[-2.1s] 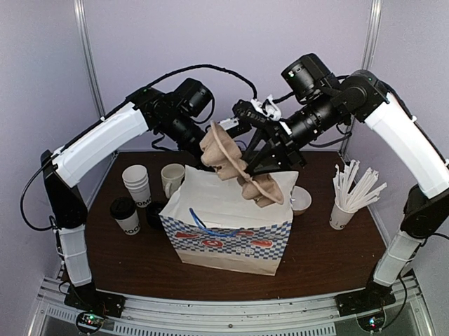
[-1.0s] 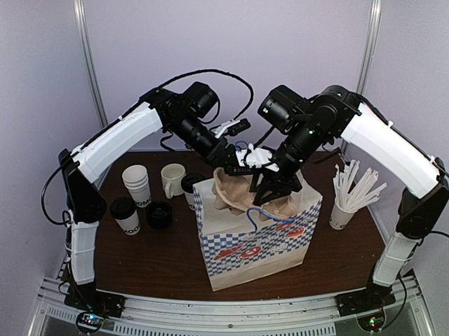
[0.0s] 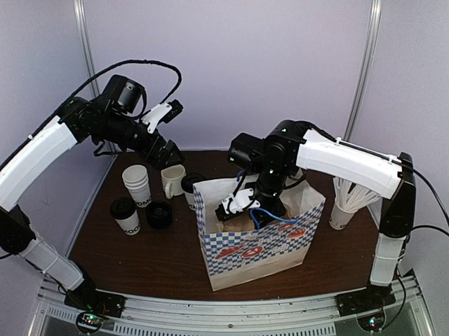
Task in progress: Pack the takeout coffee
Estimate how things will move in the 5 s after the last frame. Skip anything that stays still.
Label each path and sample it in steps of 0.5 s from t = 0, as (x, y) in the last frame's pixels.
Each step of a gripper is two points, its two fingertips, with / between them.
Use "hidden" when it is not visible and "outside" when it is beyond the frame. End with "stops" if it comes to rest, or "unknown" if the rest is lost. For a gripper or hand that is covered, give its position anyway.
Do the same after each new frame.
robot's left gripper: (165, 145)/(184, 161) (162, 143)/(181, 158) (163, 145)/(183, 159) (165, 156)/(183, 170) (133, 170)/(155, 185) (110, 191)/(135, 199) (109, 199)/(134, 206) (110, 202)/(133, 208) (145, 167)/(166, 175) (178, 166)/(196, 178) (184, 168)/(201, 180)
robot's right gripper: (258, 228)/(254, 219) (259, 241)/(255, 231) (261, 246)/(255, 230) (264, 221)/(257, 200) (271, 192)/(265, 168) (281, 181)/(275, 158) (278, 183)/(273, 160) (277, 185)/(272, 163) (279, 174)/(275, 151) (280, 181)/(277, 159) (274, 179)/(272, 155)

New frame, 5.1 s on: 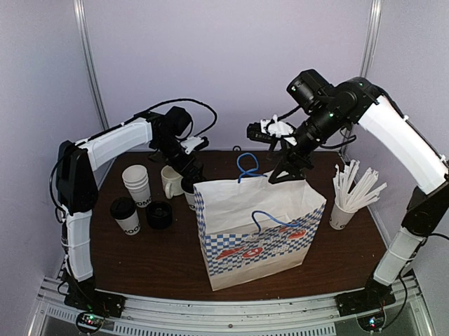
checkered paper bag: (257, 228) (257, 228) (252, 215) (249, 213) (249, 213) (249, 213) (248, 209) (245, 204) stops
white coffee cup with black lid: (194, 192) (194, 192) (194, 192) (192, 192) (191, 191) (176, 182) (162, 193) (166, 223) (205, 253) (239, 267) (250, 271)
robot's left gripper: (184, 169)/(201, 181) (183, 174)/(198, 185) (187, 176)/(201, 189) (187, 176)/(200, 187) (186, 177)/(199, 189) (169, 158)/(182, 171) (137, 179)/(149, 195) (142, 195)/(148, 214) (208, 233)/(207, 260) (246, 248)/(246, 272) (251, 246)/(251, 277)
robot's right gripper: (271, 182)/(269, 158) (262, 182)/(262, 175) (269, 172)/(269, 171) (270, 172)/(270, 170) (270, 172)/(270, 170) (269, 172)/(269, 169) (255, 161)/(256, 159) (250, 160)/(252, 152) (282, 152)/(285, 135) (310, 174)/(314, 157) (310, 179)/(313, 161)

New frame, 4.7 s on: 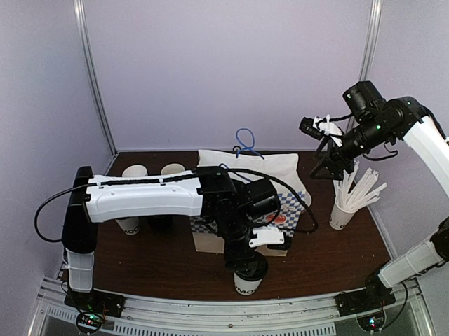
white coffee cup with black lid: (250, 272) (250, 271) (250, 270) (250, 270) (250, 270) (250, 270) (250, 270) (251, 269) (256, 265) (280, 245) (287, 186)
robot's left gripper: (249, 252)/(249, 275) (250, 242)/(249, 274) (204, 158)/(206, 204) (151, 126)/(176, 142) (147, 134)/(174, 147) (148, 136)/(174, 149) (150, 140)/(175, 153) (150, 141)/(176, 154) (169, 133)/(193, 149) (220, 140)/(230, 157) (228, 149)/(233, 162)
robot's right gripper: (311, 176)/(315, 158) (309, 179)/(313, 162) (297, 219)/(288, 199) (264, 264)/(254, 238) (261, 275)/(249, 249) (258, 275)/(247, 249) (257, 278)/(245, 252) (256, 277)/(245, 253) (262, 272)/(248, 247) (301, 248)/(285, 220) (322, 182)/(306, 148)

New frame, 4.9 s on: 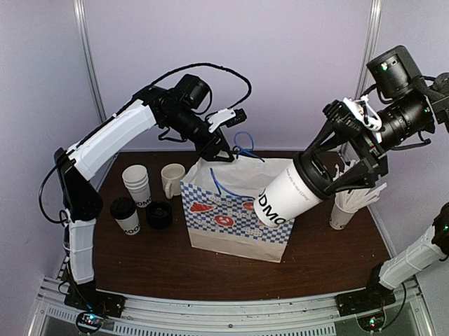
checkered paper bag: (241, 206) (240, 208) (241, 209) (245, 206) (249, 211) (260, 233) (257, 223) (259, 233) (258, 226) (259, 231) (259, 232)
brown pulp cup carrier: hidden hidden hidden (238, 220) (235, 220) (241, 231) stops
white coffee cup with black lid: (292, 190) (266, 161) (264, 159) (261, 193) (263, 216) (273, 232) (269, 221) (270, 225) (268, 226) (266, 228) (264, 228)
robot's left gripper: (228, 150)/(232, 161) (227, 151)/(230, 166) (229, 168)/(230, 170) (223, 163)/(223, 163) (214, 161)/(220, 177) (215, 139)/(224, 164) (203, 137)/(217, 155) (208, 134)/(222, 147) (226, 157)/(236, 167) (236, 190)/(243, 203) (236, 189)/(244, 203)
robot's right gripper: (323, 189)/(307, 154) (284, 158)/(281, 134) (280, 152)/(280, 128) (271, 196)/(267, 168) (270, 223)/(262, 195) (286, 238)/(277, 211) (276, 230)/(270, 202) (277, 234)/(271, 206) (275, 235)/(269, 208) (274, 241)/(266, 215) (270, 237)/(264, 212)

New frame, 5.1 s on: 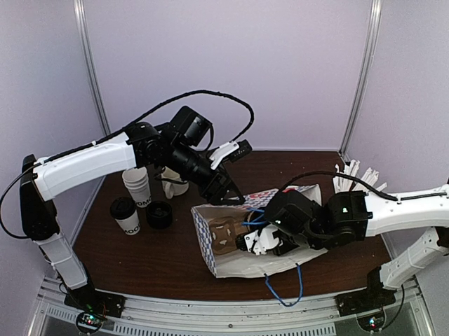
checkered paper bag: (259, 232) (257, 228) (255, 222) (252, 217) (248, 216) (243, 213) (239, 210) (238, 208) (242, 207) (245, 207) (246, 205)
white coffee cup with black lid: (263, 228) (262, 228) (260, 226) (257, 224) (255, 222) (251, 219) (249, 216) hidden hidden hidden hidden
robot's left gripper: (236, 189)/(243, 202) (235, 188)/(243, 202) (232, 187)/(240, 201) (207, 169)/(219, 187) (186, 165)/(200, 183) (177, 162)/(192, 180) (160, 154)/(178, 172) (161, 155)/(179, 172) (148, 154)/(170, 171) (137, 156)/(160, 171) (107, 185)/(131, 191)
robot's right gripper: (269, 236)/(263, 211) (268, 232)/(263, 207) (266, 235)/(261, 210) (261, 229)/(257, 205) (256, 226)/(253, 203) (253, 225)/(250, 204) (249, 218)/(249, 201) (249, 218)/(248, 201) (251, 219)/(252, 198) (253, 207)/(255, 182) (264, 180)/(267, 153)

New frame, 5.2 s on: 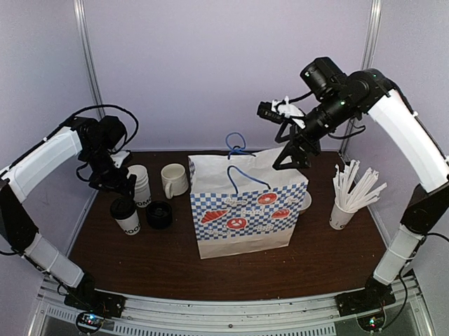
checkered paper bag: (246, 204) (246, 204) (246, 204) (246, 204) (246, 204) (246, 204) (246, 204) (247, 204) (246, 206) (244, 208) (243, 213)
white coffee cup with black lid: (126, 216) (126, 216) (126, 216) (126, 216) (128, 215) (136, 211) (141, 198) (144, 163) (161, 153) (189, 164) (220, 201)
robot's left gripper: (109, 192)/(133, 197) (108, 199)/(131, 204) (111, 202)/(133, 207) (112, 205)/(133, 209) (111, 206)/(130, 209) (112, 197)/(130, 199) (123, 193)/(139, 195) (124, 156)/(139, 158) (136, 139)/(147, 142) (156, 147)/(158, 154) (204, 181)/(209, 210)
robot's right gripper: (276, 167)/(278, 141) (297, 153)/(296, 130) (296, 156)/(294, 134) (295, 159)/(293, 137) (287, 156)/(290, 135) (261, 163)/(267, 146) (248, 158)/(249, 153) (245, 155)/(245, 155) (249, 161)/(249, 161) (249, 175)/(249, 175) (250, 174)/(250, 174)

